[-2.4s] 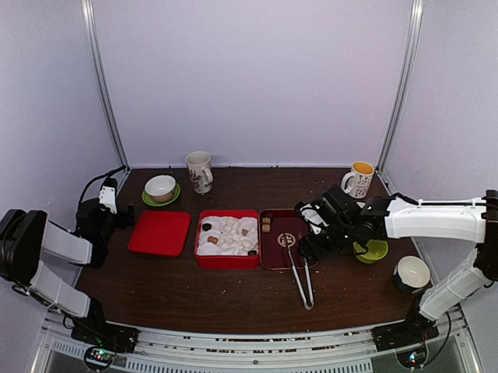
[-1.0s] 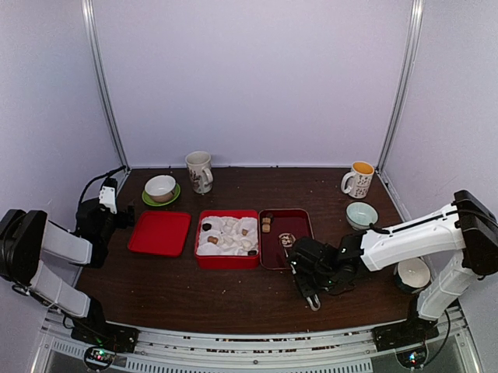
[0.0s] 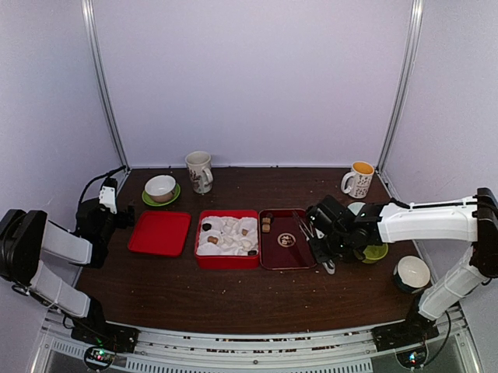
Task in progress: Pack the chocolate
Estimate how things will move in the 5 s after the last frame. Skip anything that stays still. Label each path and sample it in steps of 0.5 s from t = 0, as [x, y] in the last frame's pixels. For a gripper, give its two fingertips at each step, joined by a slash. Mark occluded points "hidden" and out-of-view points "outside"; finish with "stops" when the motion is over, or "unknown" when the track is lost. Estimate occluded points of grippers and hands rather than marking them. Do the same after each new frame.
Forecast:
metal tongs with white handles: [314, 242] [312, 243] [310, 244] [308, 245] [308, 243] [307, 243] [305, 248] [303, 248] [302, 248] [307, 249] [310, 249]
right gripper: [317, 260]/[327, 256] [315, 260]/[325, 255] [314, 260]/[323, 255] [313, 260]/[322, 255] [314, 257]/[324, 253] [314, 257]/[323, 252] [312, 259]/[321, 254] [307, 258]/[316, 253] [303, 257]/[312, 251] [302, 258]/[315, 251] [304, 258]/[319, 251]

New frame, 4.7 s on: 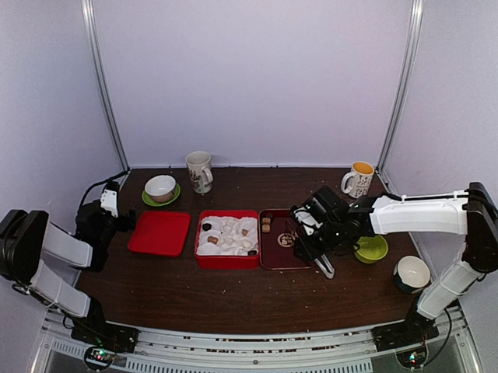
metal tongs with white handles: [310, 249] [310, 249] [310, 249] [310, 249] [306, 247] [298, 245] [293, 243] [291, 242] [290, 240] [297, 240] [298, 241]
tan chocolate piece: [266, 221] [266, 221] [266, 221] [266, 221] [266, 221] [266, 221] [266, 221] [265, 216] [264, 211] stops
right gripper: [302, 258]/[317, 251] [307, 259]/[321, 252] [309, 260]/[322, 253] [311, 260]/[323, 254] [308, 259]/[319, 253] [302, 257]/[311, 250] [294, 254]/[304, 247] [293, 253]/[303, 246] [293, 251]/[303, 244] [301, 251]/[311, 245] [301, 252]/[310, 245]

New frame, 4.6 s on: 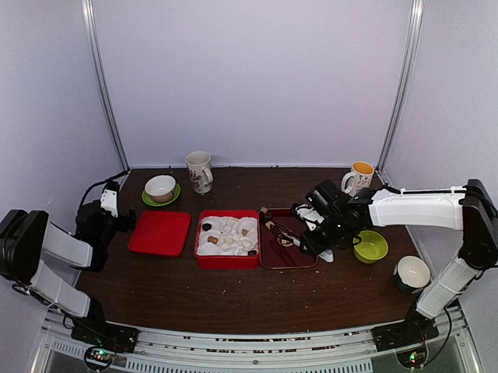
metal tongs with white handles: [300, 240] [298, 241] [295, 243] [293, 246] [293, 246] [292, 244] [291, 241] [286, 244] [266, 249] [259, 252] [276, 245]
tan chocolate piece: [270, 225] [270, 225] [270, 225] [270, 225] [270, 225] [270, 222] [271, 219] [260, 225] [234, 235] [227, 241] hidden
right gripper: [303, 251]/[313, 245] [300, 252]/[309, 245] [294, 251]/[305, 244] [288, 249]/[302, 243] [287, 251]/[301, 245] [287, 250]/[298, 244] [288, 247]/[298, 241] [285, 250]/[294, 244] [266, 258]/[275, 250] [260, 260]/[269, 252] [275, 253]/[285, 246]

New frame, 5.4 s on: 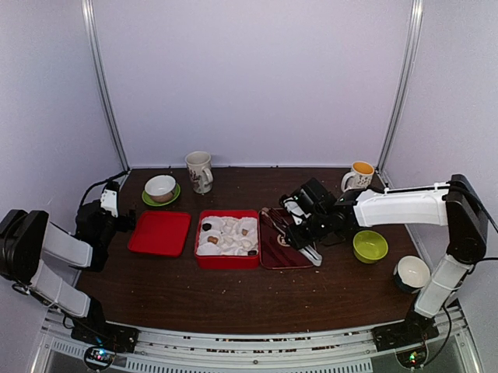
metal tongs with white handles: [293, 238] [292, 244] [291, 243] [291, 242] [296, 240] [296, 235] [296, 229] [299, 231] [299, 233] [292, 228] [289, 225]
right gripper: [291, 246]/[302, 239] [291, 255]/[303, 249] [293, 261]/[305, 255] [293, 261]/[306, 255] [296, 258]/[309, 252] [299, 253]/[311, 247] [299, 248]/[311, 241] [303, 251]/[315, 244] [302, 251]/[315, 244] [294, 244]/[307, 237] [290, 239]/[303, 233]

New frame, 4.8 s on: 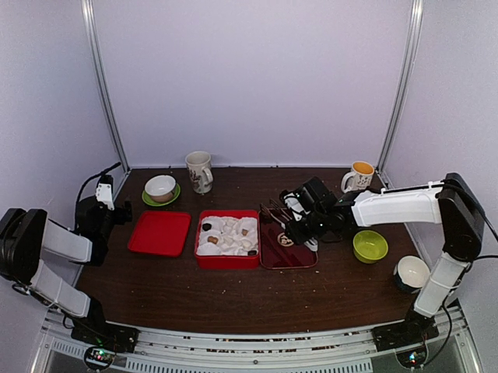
metal tongs with white handles: [289, 225] [288, 224] [286, 224] [285, 224] [287, 220] [274, 232] [253, 251] [245, 254] [242, 255] [250, 245] [292, 225]
tan chocolate piece: [265, 211] [265, 211] [265, 211] [265, 211] [262, 205] [242, 218] [217, 242] [209, 248] [206, 251] stops
right gripper: [291, 240]/[303, 233] [290, 238]/[302, 232] [288, 236]/[299, 230] [287, 235]/[296, 229] [293, 234]/[302, 228] [282, 245]/[290, 239] [258, 261]/[265, 253] [248, 264]/[255, 257] [246, 266]/[253, 257] [253, 258]/[262, 249] [295, 245]/[307, 238]

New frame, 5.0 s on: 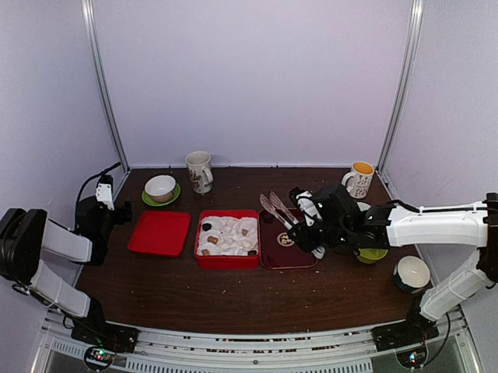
metal tongs with white handles: [292, 225] [302, 232] [299, 242] [296, 247] stops
red square lid: [160, 233] [160, 233] [160, 233] [160, 233] [160, 233] [160, 233] [160, 233] [159, 232] [157, 226] [156, 217] [159, 191]
left gripper: [129, 202]/[128, 217] [129, 202]/[128, 217] [129, 202]/[128, 217] [128, 201]/[127, 216] [126, 195]/[127, 212] [129, 194]/[132, 210] [138, 204]/[141, 217] [137, 211]/[139, 222] [134, 212]/[134, 220] [132, 209]/[130, 215] [131, 187]/[129, 194]
right gripper: [294, 244]/[307, 237] [301, 252]/[314, 247] [298, 260]/[312, 255] [293, 264]/[309, 259] [291, 261]/[310, 256] [292, 255]/[311, 250] [291, 251]/[311, 246] [291, 249]/[312, 245] [293, 246]/[313, 242] [293, 238]/[312, 238] [283, 206]/[299, 225]

